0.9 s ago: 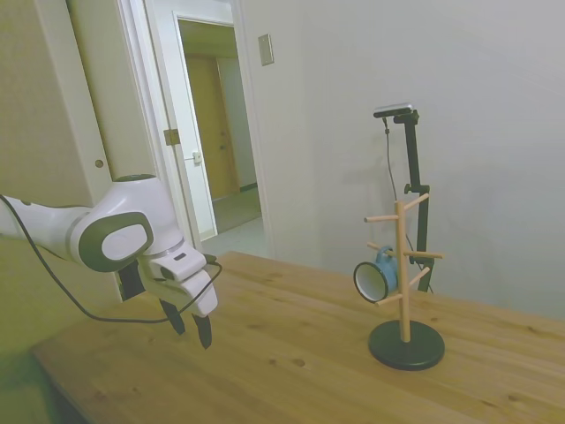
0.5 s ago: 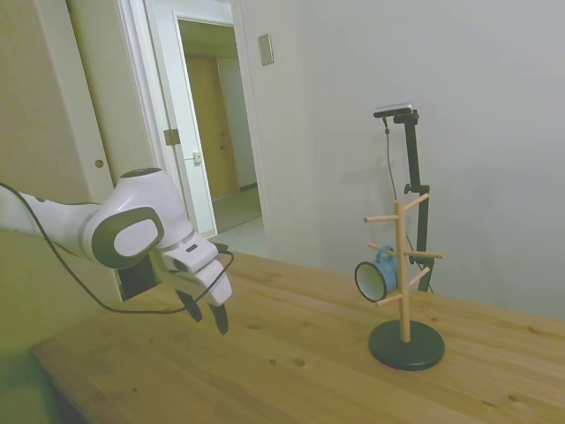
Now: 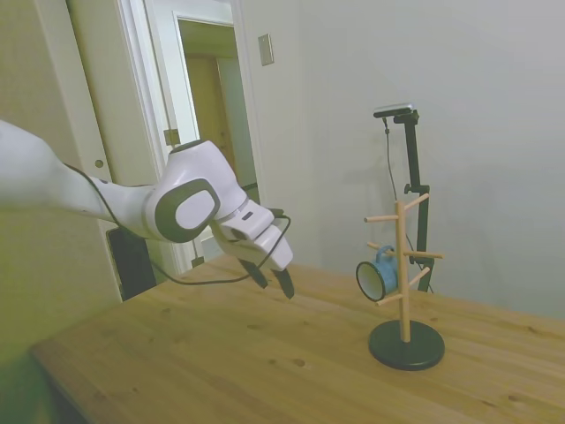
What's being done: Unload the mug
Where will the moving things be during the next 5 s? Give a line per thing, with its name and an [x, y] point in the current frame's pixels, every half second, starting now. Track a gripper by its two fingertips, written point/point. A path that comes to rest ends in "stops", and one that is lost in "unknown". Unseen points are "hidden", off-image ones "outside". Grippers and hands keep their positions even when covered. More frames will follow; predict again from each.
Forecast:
blue enamel mug: [378, 276] [377, 277] [377, 277] [378, 276] [378, 276] [378, 276] [377, 275] [375, 273] [370, 271] [365, 269] [362, 267]
gripper: [291, 295]/[267, 285] [334, 277]/[309, 270] [354, 277]/[330, 269] [368, 277]/[345, 269] [383, 277]/[361, 269] [386, 279]/[364, 271] [378, 278]/[367, 274] [371, 276]/[369, 276] [367, 273]/[367, 273] [354, 268]/[354, 268] [352, 266]/[352, 266]

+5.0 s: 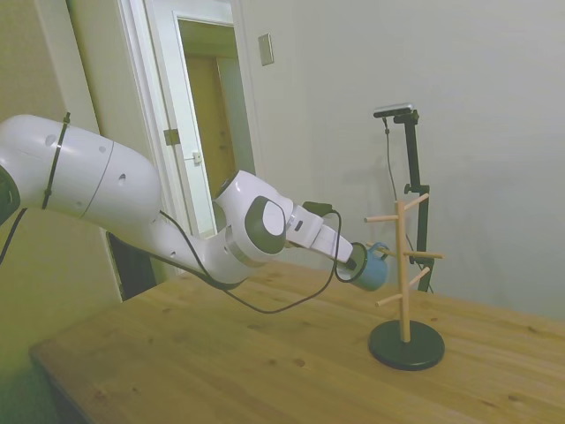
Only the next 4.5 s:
blue enamel mug: [362, 267] [354, 261] [338, 255] [311, 276] [293, 302] [294, 325] [301, 331] [305, 333] [307, 333] [309, 334]
gripper: [352, 266]/[352, 266] [344, 259]/[344, 259] [330, 253]/[330, 253] [276, 271]/[276, 271] [280, 297]/[280, 297] [278, 322]/[278, 322] [286, 328]/[286, 328] [291, 330]/[291, 330] [299, 332]/[292, 330] [302, 286]/[283, 284]

